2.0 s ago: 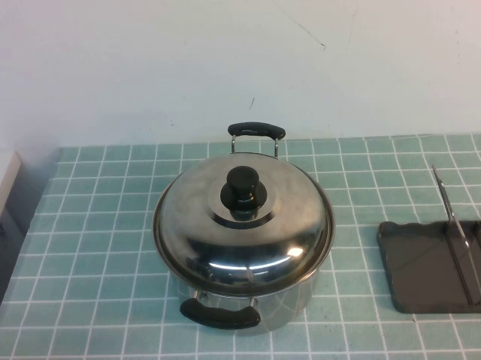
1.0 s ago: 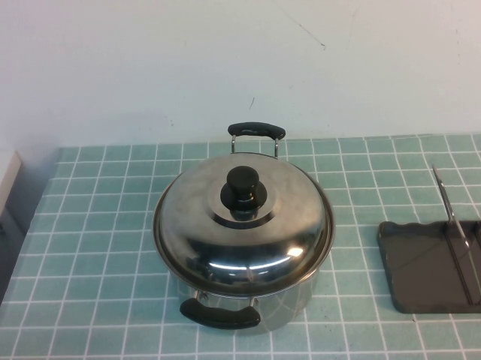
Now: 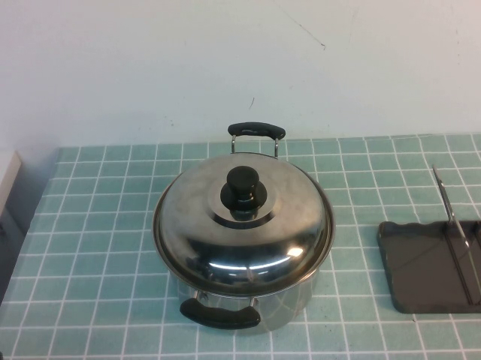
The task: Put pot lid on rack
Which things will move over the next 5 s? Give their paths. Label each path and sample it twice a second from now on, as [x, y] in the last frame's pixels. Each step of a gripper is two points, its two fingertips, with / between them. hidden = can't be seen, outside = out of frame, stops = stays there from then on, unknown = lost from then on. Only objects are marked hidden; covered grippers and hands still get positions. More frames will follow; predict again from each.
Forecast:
steel pot lid with black knob: [243, 220] [243, 220] [243, 220] [243, 220] [243, 220] [243, 220] [243, 220] [243, 217] [267, 207] [296, 195] [325, 184]
robot's left gripper: outside outside [2, 293]/[2, 293] [137, 208]/[137, 208] [177, 214]/[179, 215] [180, 130]/[233, 147] [222, 163]/[269, 180] [240, 167]/[264, 176] [236, 103]/[259, 104] [251, 112]/[264, 104] [278, 114]/[295, 113]

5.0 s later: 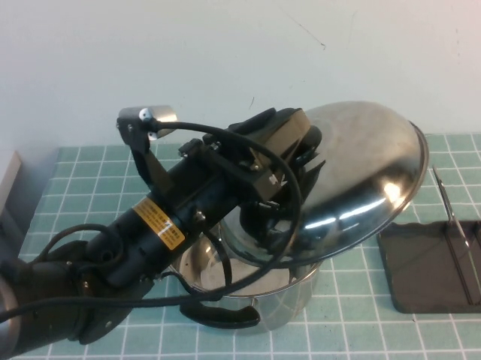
steel pot lid with black knob: [325, 184] [336, 178] [334, 178] [347, 174] [386, 157] [425, 141] [447, 152] [464, 164] [464, 179] [469, 189] [471, 194]
robot's left gripper: [278, 114]/[295, 113] [294, 104]/[314, 107] [294, 104]/[313, 107] [297, 107]/[318, 112] [308, 122]/[328, 128] [290, 106]/[318, 114] [205, 111]/[206, 112] [202, 137]/[203, 137] [208, 141]/[209, 142] [208, 160]/[208, 160] [156, 163]/[157, 163]
robot's right gripper: outside outside [451, 171]/[456, 192] [434, 126]/[437, 150] [420, 133]/[421, 142] [427, 113]/[427, 113] outside [459, 149]/[460, 149] [455, 160]/[467, 159] [473, 158]/outside outside

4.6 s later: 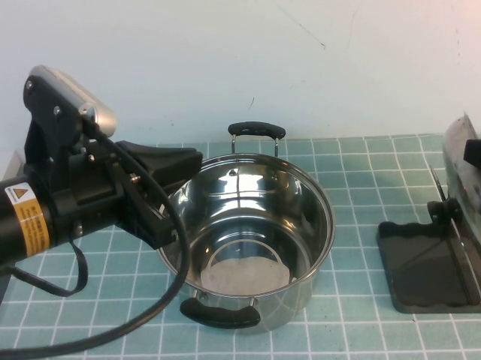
steel pot lid with black knob: [470, 191] [471, 195] [472, 199] stops
robot's left gripper: [200, 160]/[200, 160] [137, 171]/[138, 171] outside [10, 305]/[10, 305] [44, 339]/[45, 339] [47, 341]/[47, 341] [48, 341]/[48, 341] [48, 341]/[48, 341] [48, 341]/[48, 341] [10, 327]/[10, 327] outside
robot's right gripper: [478, 154]/outside outside outside outside outside outside outside stops

